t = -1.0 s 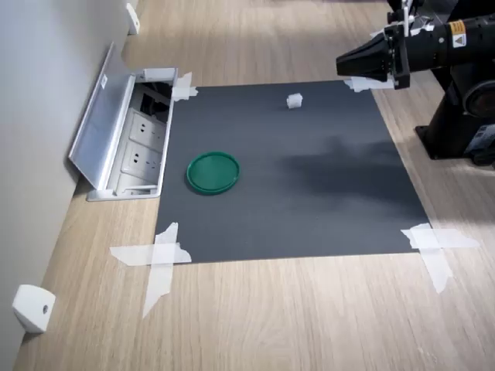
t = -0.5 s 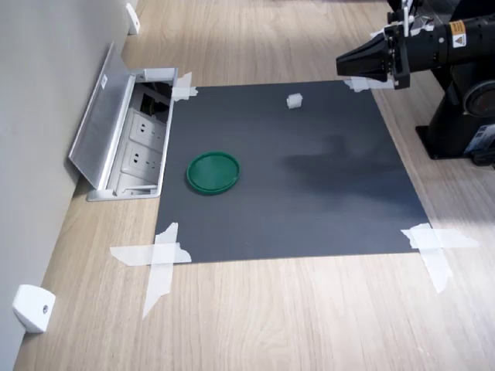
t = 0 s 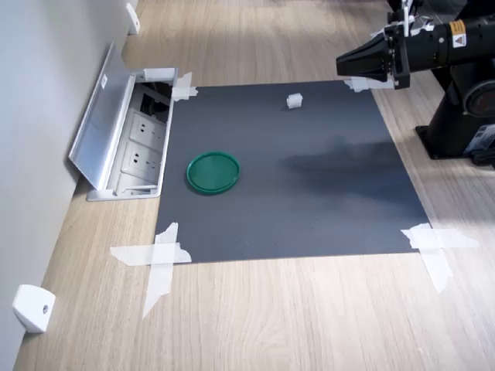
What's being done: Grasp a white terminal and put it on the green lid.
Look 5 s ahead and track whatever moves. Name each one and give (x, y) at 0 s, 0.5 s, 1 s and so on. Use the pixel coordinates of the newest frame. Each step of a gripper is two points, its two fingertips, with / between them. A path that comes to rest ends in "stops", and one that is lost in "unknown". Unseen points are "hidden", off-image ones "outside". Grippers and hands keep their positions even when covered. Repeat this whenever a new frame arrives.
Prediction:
white terminal: (295, 100) (295, 100) (295, 100) (295, 100) (295, 100) (295, 100) (295, 100) (295, 100) (295, 100) (295, 100) (261, 121)
gripper: (339, 70)/(339, 70) (339, 70)/(339, 70) (338, 66)/(338, 66) (341, 54)/(341, 54) (342, 51)/(342, 51) (339, 90)/(337, 85) (325, 101)/(311, 79) (316, 96)/(304, 77) (300, 111)/(291, 94) (295, 108)/(292, 102) (279, 93)/(277, 90)

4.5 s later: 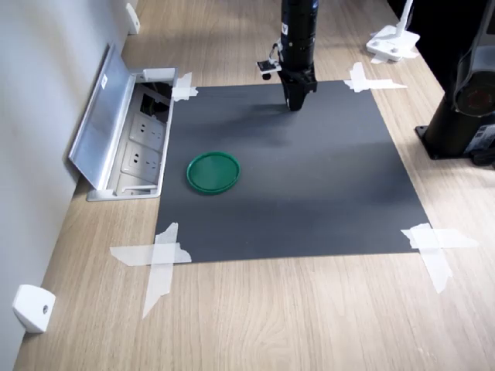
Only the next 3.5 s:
white terminal: (295, 100) (261, 121) (228, 142) (215, 153) (214, 159) stops
gripper: (295, 108)/(292, 102) (279, 93)/(277, 90) (224, 142)/(221, 139) (215, 158)/(213, 155) (215, 163)/(209, 155) (202, 156)/(193, 137) (178, 14)/(178, 14) (306, 18)/(306, 18)

